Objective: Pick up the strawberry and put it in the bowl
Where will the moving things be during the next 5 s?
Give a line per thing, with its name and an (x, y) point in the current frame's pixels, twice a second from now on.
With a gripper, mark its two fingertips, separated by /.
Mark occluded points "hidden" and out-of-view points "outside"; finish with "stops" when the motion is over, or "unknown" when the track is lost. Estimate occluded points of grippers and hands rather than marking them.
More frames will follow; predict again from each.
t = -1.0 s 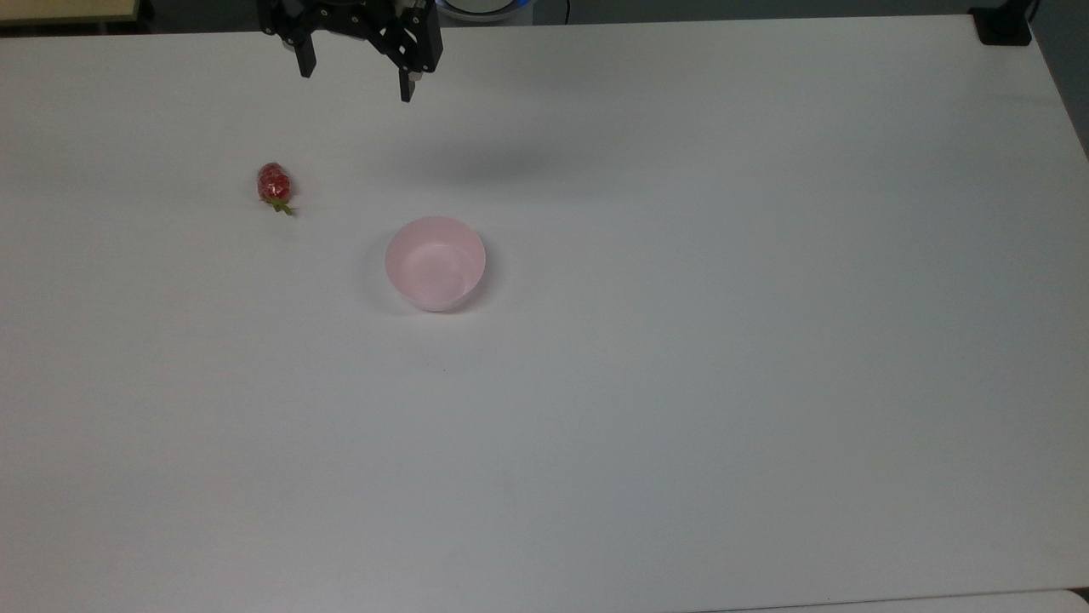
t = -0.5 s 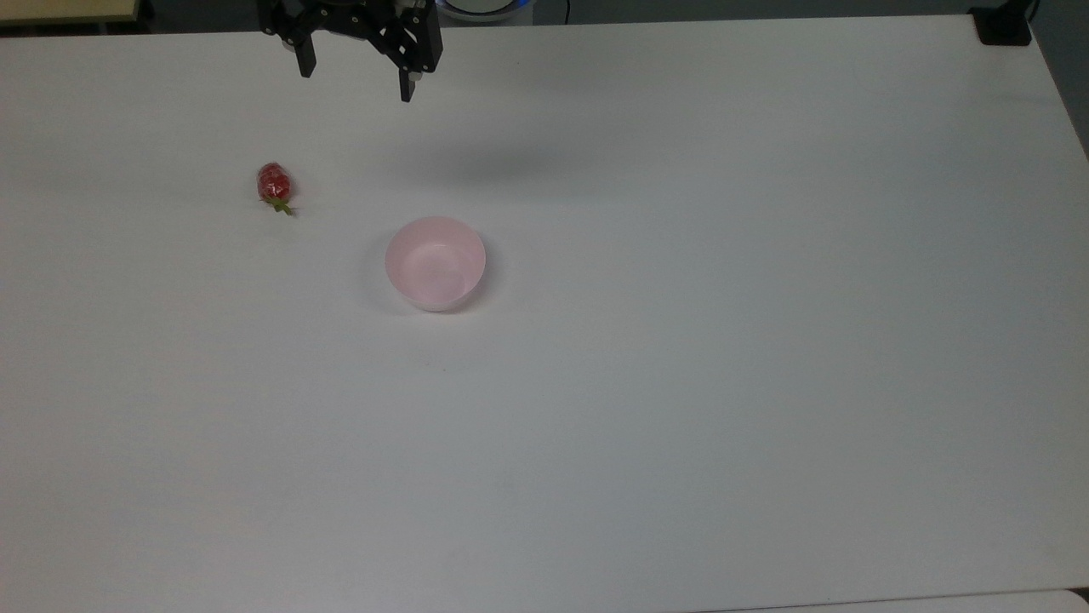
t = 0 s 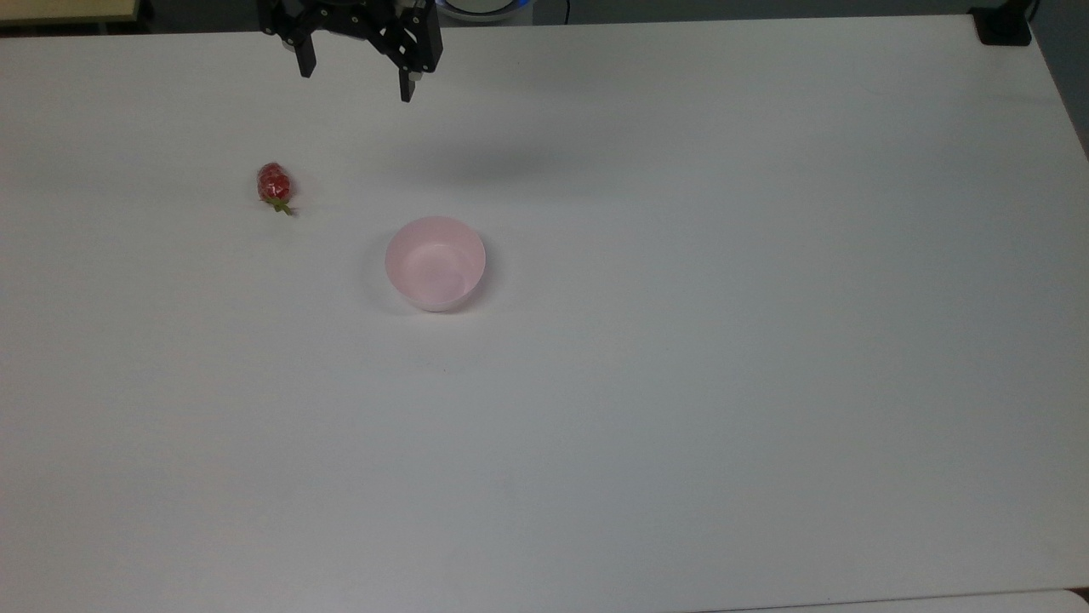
red strawberry: (276, 186) (276, 186) (276, 186) (276, 186) (276, 186) (271, 191) (279, 176) (380, 220) (430, 268) stops
gripper: (313, 72)/(403, 92) (285, 78)/(378, 85) (227, 102)/(311, 110) (213, 155)/(290, 161) (238, 185)/(308, 187) (256, 203)/(290, 205) (270, 191)/(299, 193) (371, 212)/(404, 214) (415, 281)/(449, 286) (393, 274)/(461, 289) (370, 173)/(450, 197)

